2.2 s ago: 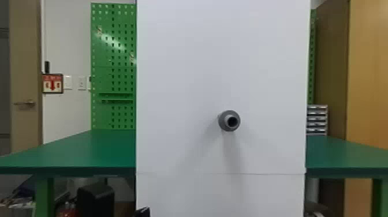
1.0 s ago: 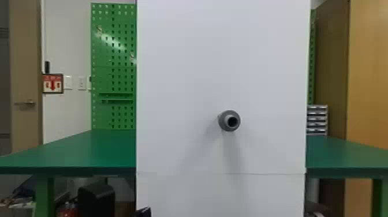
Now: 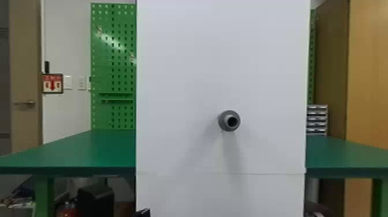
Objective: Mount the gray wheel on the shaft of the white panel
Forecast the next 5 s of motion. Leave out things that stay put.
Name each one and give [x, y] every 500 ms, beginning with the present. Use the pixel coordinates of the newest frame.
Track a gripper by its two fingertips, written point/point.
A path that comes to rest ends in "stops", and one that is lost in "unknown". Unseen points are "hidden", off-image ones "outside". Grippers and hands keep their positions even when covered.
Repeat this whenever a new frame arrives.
gray five-spoke wheel: hidden hidden [238, 216] [236, 211] [235, 194] [235, 173] [235, 153] [234, 139] [233, 130] [232, 121] [234, 121]
robot's left gripper: [158, 199]/[187, 209] [157, 199]/[187, 209] [157, 200]/[187, 210] [158, 200]/[187, 210] [157, 201]/[187, 211] [158, 201]/[187, 212] [160, 202]/[190, 213] [162, 202]/[192, 214] [166, 203]/[196, 216] stops
robot's right gripper: outside outside outside [273, 190]/[277, 190] [272, 165]/[276, 164] [277, 147]/[281, 146] [276, 133]/[280, 133] [276, 122]/[280, 122] [274, 115]/[278, 115] [275, 113]/[279, 113] [277, 114]/[282, 114]

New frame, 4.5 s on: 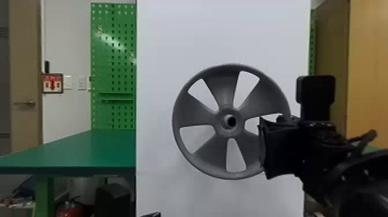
gray five-spoke wheel: [232, 121] [234, 121] [237, 120] [238, 119] [241, 117] [241, 118] [241, 119] [239, 120] [237, 121] stops

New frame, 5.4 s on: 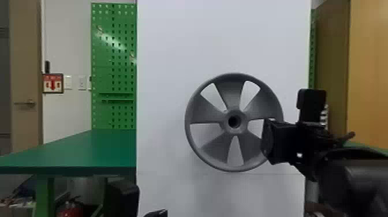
robot's right gripper: [269, 118]/[272, 119] [266, 119]/[269, 119] [268, 119]/[272, 120] [270, 123]/[273, 123] [269, 126]/[273, 127] [271, 127]/[275, 127] [272, 125]/[275, 126] [265, 123]/[285, 128] [257, 124]/[290, 131] [257, 124]/[290, 131] [252, 131]/[288, 137]

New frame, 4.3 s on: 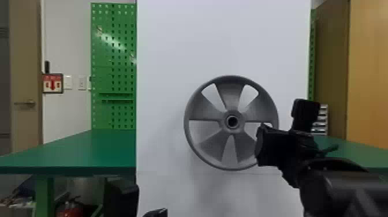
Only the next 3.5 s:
robot's left gripper: [173, 200]/[202, 214] [172, 199]/[201, 213] [168, 200]/[197, 213] [166, 201]/[195, 212] [165, 199]/[194, 210] [164, 200]/[193, 210] [164, 200]/[193, 210] [164, 204]/[193, 214]
robot's right gripper: [257, 124]/[290, 131] [254, 125]/[289, 131] [252, 145]/[289, 151] [260, 187]/[300, 193] [269, 216]/outside outside outside outside

